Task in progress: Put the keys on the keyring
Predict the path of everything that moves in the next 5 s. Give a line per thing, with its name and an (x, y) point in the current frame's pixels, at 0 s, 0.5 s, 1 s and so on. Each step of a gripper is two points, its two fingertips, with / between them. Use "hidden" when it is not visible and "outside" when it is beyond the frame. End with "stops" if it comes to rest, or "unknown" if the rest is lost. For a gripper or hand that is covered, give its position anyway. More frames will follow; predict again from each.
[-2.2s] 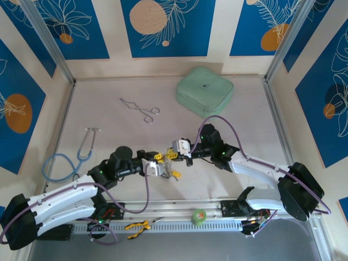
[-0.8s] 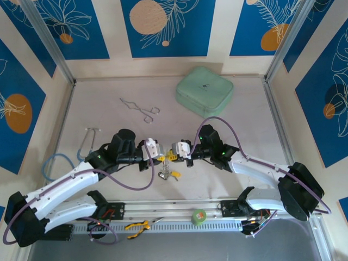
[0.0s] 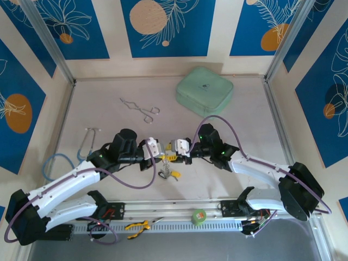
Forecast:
metal keyring holder plate: (166, 163) (158, 148) (151, 149) (148, 153) stops
key with red tag: hidden (154, 141) (152, 145) (152, 148) stops
key with yellow tag: (175, 175) (165, 160) (154, 156) stops
key with black tag: (162, 175) (160, 163) hidden hidden (158, 160) stops
robot's left gripper: (163, 155)/(163, 156) (152, 137)/(152, 137) (147, 139)/(148, 139) (148, 142)/(148, 142) (149, 143)/(149, 143) stops
robot's right gripper: (166, 157)/(166, 150) (169, 141)/(171, 135) (156, 156)/(159, 149) (151, 155)/(154, 148) (151, 150)/(151, 150) (153, 150)/(153, 149) (155, 153)/(157, 148) (154, 152)/(156, 148) (152, 149)/(153, 147) (154, 149)/(156, 146) (155, 155)/(157, 149)

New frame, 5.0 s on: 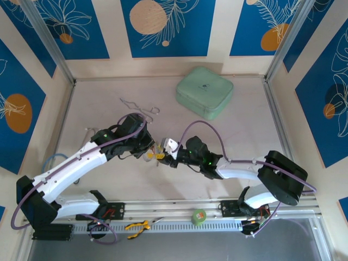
metal keyring holder plate: (150, 153) (150, 153) (150, 153) (153, 155) (158, 155) (164, 156) (167, 157) (168, 158) (167, 159) (165, 162) (163, 162)
key with red tag: (153, 150) (153, 149) (153, 150) (157, 154) (161, 156) (166, 157) (168, 159) stops
key with yellow tag: (151, 156) (151, 156) (151, 156) (150, 156) (155, 158) (160, 161) stops
key with black tag: (158, 162) (158, 162) (158, 162) (158, 162) (164, 162) (170, 162) (173, 163) (173, 162) (174, 162) (175, 163) (171, 167)
robot's left gripper: (150, 145)/(151, 145) (150, 145)/(151, 145) (150, 145)/(151, 144) (139, 134)/(147, 130) (150, 143)/(153, 148) (162, 150)/(162, 153) (164, 154)/(164, 155) (165, 154)/(165, 155) (167, 153)/(167, 153) (163, 150)/(164, 155) (164, 153)/(164, 153)
robot's right gripper: (155, 155)/(157, 149) (153, 150)/(155, 146) (152, 146)/(153, 144) (155, 147)/(155, 147) (164, 147)/(164, 147) (166, 152)/(166, 152) (167, 153)/(167, 153) (171, 156)/(171, 151) (169, 154)/(168, 153) stops

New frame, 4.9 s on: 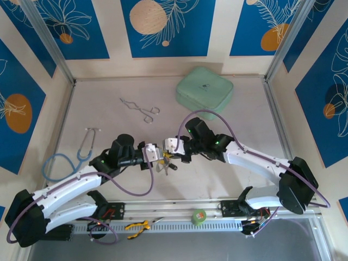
robot's right gripper: (166, 155)/(166, 155) (171, 155)/(171, 150) (170, 154)/(170, 150) (171, 153)/(171, 153) (169, 157)/(169, 154) stops

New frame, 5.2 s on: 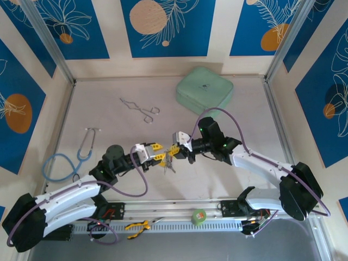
metal keyring holder plate: (167, 162) (166, 164) (166, 162) (168, 161) (168, 162) (169, 161) (166, 162) (168, 162) (168, 162) (168, 160) (157, 157)
key with red tag: (170, 160) (170, 161) (169, 159) (169, 158) (169, 158) (171, 156) (169, 156) (171, 155) (171, 153) (171, 152) hidden
key with yellow tag: (163, 164) (163, 164) (162, 164) (162, 164) (162, 165) (168, 175) (171, 171) (170, 170) (171, 170) (174, 171) (161, 168)
key with black tag: (171, 168) (172, 169) (172, 169) (171, 169) (171, 169) (173, 169) (166, 169) (167, 170) (167, 170) (168, 169) (152, 164)
robot's left gripper: (163, 148)/(165, 154) (163, 151)/(164, 156) (164, 154)/(165, 155) (165, 155)/(165, 155) (165, 154)/(165, 154) (167, 155)/(167, 155) (167, 153)/(167, 153) (167, 152)/(167, 152) (166, 153)/(166, 154) (163, 149)/(167, 159) (117, 131)/(137, 138)
robot's right gripper: (169, 153)/(169, 153) (168, 154)/(168, 154) (168, 155)/(167, 152) (170, 157)/(170, 153) (170, 154)/(170, 154) (172, 154)/(172, 149) (172, 162)/(172, 156) (169, 160)/(169, 156) (171, 155)/(171, 155) (171, 153)/(171, 153) (154, 146)/(154, 146)

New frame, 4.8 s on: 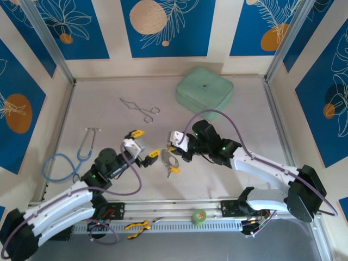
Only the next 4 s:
metal keyring holder plate: (170, 159) (139, 156) (155, 154) (169, 154) (177, 154) stops
key with yellow tag: (174, 171) (141, 165) (139, 160) (145, 157) (152, 156) stops
key with black tag: (168, 167) (129, 160) (142, 149) (153, 144) (160, 144) stops
robot's left gripper: (144, 134)/(157, 148) (95, 133)/(117, 133) (109, 131)/(130, 132) (115, 130)/(136, 131) (110, 128)/(131, 129) (100, 129)/(121, 129) (102, 130)/(121, 131) (102, 125)/(121, 126) (101, 126)/(120, 126)
robot's right gripper: (168, 148)/(168, 148) (139, 142)/(139, 142) (169, 143)/(169, 143) (195, 148)/(195, 148) (208, 151)/(209, 146) (219, 126)/(228, 124) (220, 125)/(227, 124) (222, 121)/(230, 120) (220, 121)/(232, 120)

